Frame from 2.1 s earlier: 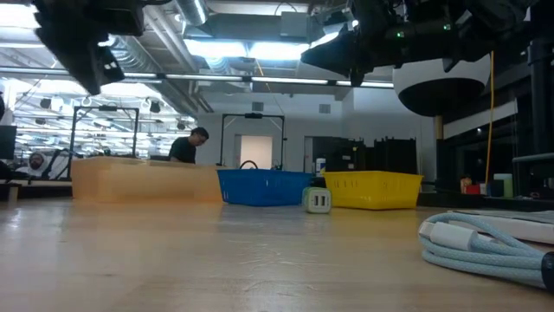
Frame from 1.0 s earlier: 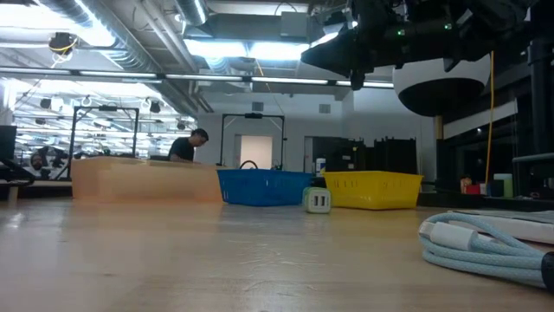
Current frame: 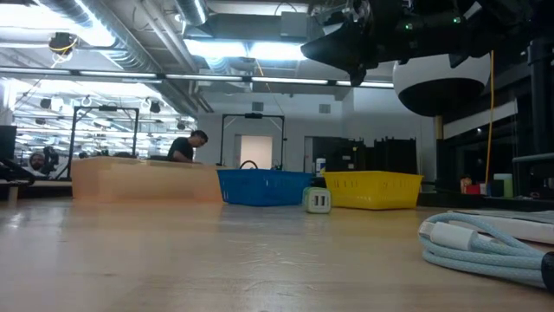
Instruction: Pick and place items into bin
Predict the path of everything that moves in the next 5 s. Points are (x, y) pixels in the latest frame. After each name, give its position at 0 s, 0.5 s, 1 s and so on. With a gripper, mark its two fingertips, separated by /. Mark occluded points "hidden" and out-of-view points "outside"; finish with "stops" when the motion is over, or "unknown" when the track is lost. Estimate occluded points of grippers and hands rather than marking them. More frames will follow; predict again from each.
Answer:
pink charger block: hidden hidden hidden hidden hidden hidden hidden hidden (1, 87) (102, 65) (164, 45)
robot's left gripper: outside outside outside outside outside outside outside outside outside (100, 84)/(94, 74) (168, 54)/(162, 38)
robot's right gripper: (302, 51)/(302, 51) (302, 51)/(302, 51) (302, 51)/(302, 51) (302, 51)/(302, 51) (302, 51)/(302, 51) (302, 51)/(302, 51) (302, 51)/(302, 51) (302, 51)/(302, 51) (305, 63)/(305, 63) (320, 42)/(320, 42) (336, 18)/(336, 18)

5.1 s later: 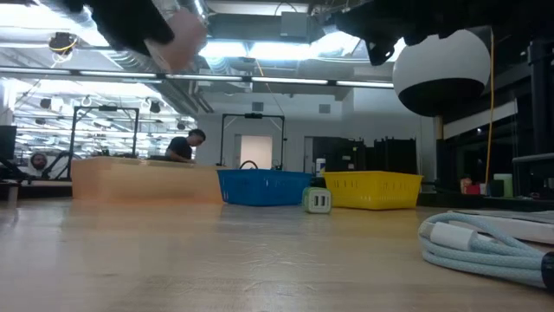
pink charger block: (176, 42) (173, 40) (189, 43) (207, 58) (216, 68) (220, 80) (220, 86) (219, 89) (212, 97) (205, 105) (198, 112)
robot's left gripper: (177, 59)/(170, 41) (178, 46)/(167, 24) (191, 57)/(180, 43) (213, 75)/(211, 67) (218, 79)/(217, 72) (219, 87)/(221, 82) (218, 93)/(222, 90) (219, 95)/(221, 90) (220, 94)/(219, 87) (212, 106)/(211, 97) (198, 121)/(197, 111)
robot's right gripper: (338, 22)/(338, 22) (340, 17)/(340, 17) (343, 33)/(343, 33) (338, 45)/(338, 45) (330, 59)/(330, 59) (326, 70)/(326, 70) (330, 85)/(330, 85) (333, 92)/(333, 92) (333, 92)/(333, 92) (331, 92)/(332, 92) (332, 96)/(332, 96)

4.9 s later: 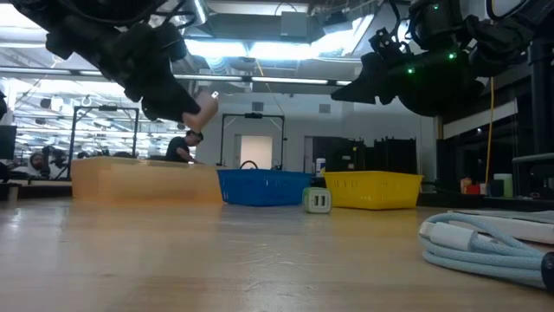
pink charger block: (200, 111) (189, 114) (178, 117) (168, 121) (163, 136) (170, 160) hidden hidden hidden hidden hidden
robot's left gripper: (200, 122)/(199, 112) (190, 115)/(188, 105) (176, 113)/(174, 104) (162, 128)/(166, 123) (153, 137)/(161, 135) (163, 160)/(171, 161) (157, 181)/(164, 184) (157, 181)/(166, 184) (165, 171)/(171, 172) (200, 129)/(203, 126) (226, 84)/(226, 82)
robot's right gripper: (332, 96)/(332, 96) (332, 96)/(332, 96) (332, 96)/(332, 96) (332, 96)/(332, 96) (332, 94)/(332, 94) (331, 85)/(331, 85) (331, 90)/(331, 90) (332, 96)/(332, 96) (332, 96)/(332, 96) (331, 99)/(331, 99) (336, 89)/(336, 89)

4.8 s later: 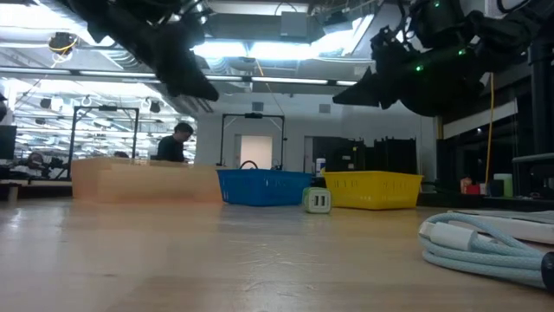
flat white product box: (521, 226) (521, 226) (521, 226) (521, 226) (521, 226) (521, 226) (521, 226) (521, 226) (522, 221) (506, 219) (497, 221)
robot's left gripper: (216, 100)/(216, 98) (228, 60)/(227, 59) (210, 41)/(209, 40) (230, 42)/(230, 41) (277, 70)/(277, 70) (330, 99)/(330, 99) (348, 130)/(348, 130) (350, 132)/(350, 132) (351, 131)/(351, 130) (351, 131)/(351, 131) (349, 136)/(349, 136)
robot's right gripper: (333, 100)/(333, 100) (340, 82)/(340, 82) (351, 90)/(351, 90) (395, 96)/(395, 96) (450, 115)/(450, 115) (517, 142)/(517, 142) outside outside outside (543, 231)/(543, 231) (531, 234)/(531, 234)

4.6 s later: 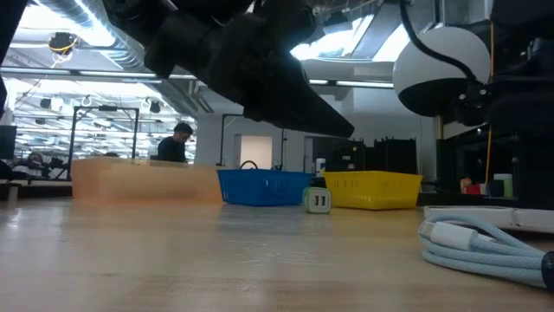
flat white product box: (502, 219) (496, 221) (490, 222) (485, 224) (485, 224) (484, 220) (482, 217) (481, 216) (465, 216) (442, 215) (438, 214)
robot's left gripper: (351, 132)/(351, 132) (349, 136)/(349, 136) (348, 138)/(348, 138) (346, 140)/(346, 140) (346, 140)/(346, 140) (346, 140)/(346, 140) (346, 140)/(346, 140) (351, 122)/(346, 133) (353, 117)/(343, 139) (339, 152)/(319, 183) (368, 178)/(349, 215)
robot's right gripper: (540, 232)/(540, 232) (529, 234)/(529, 234) (509, 216)/(509, 216) (503, 200)/(503, 200) (499, 209)/(499, 209) (504, 214)/(504, 214) (504, 220)/(504, 220) (504, 221)/(504, 221) (491, 224)/(491, 224) (471, 233)/(471, 233) (466, 233)/(466, 233)

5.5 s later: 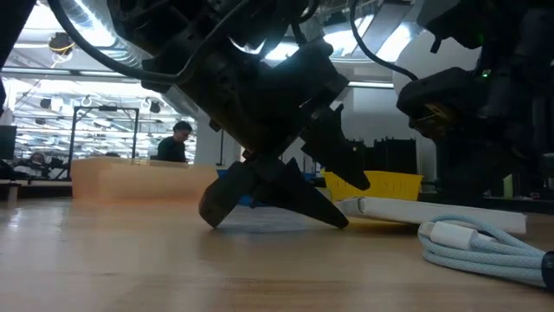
flat white product box: (431, 214) (433, 202) (425, 190) (381, 169) (338, 76) (313, 39) (301, 56) (296, 70) (298, 74) (300, 75) (302, 75)
robot's left gripper: (364, 192)/(343, 226) (371, 183)/(355, 215) (366, 190)/(363, 194) (332, 168)/(330, 172) (299, 86)/(298, 88) (272, 52)/(271, 53) (262, 64)/(261, 66) (262, 85)/(261, 87) (261, 85)/(261, 87) (261, 81)/(261, 83) (262, 78)/(260, 84)
robot's right gripper: (460, 232)/(460, 232) (458, 231)/(458, 231) (458, 231)/(458, 231) (436, 176)/(436, 176) (418, 117)/(418, 117) (385, 69)/(384, 69) (370, 41)/(364, 44) (329, 42)/(327, 40) (298, 48)/(298, 44) (302, 69)/(301, 65) (312, 72)/(312, 71)

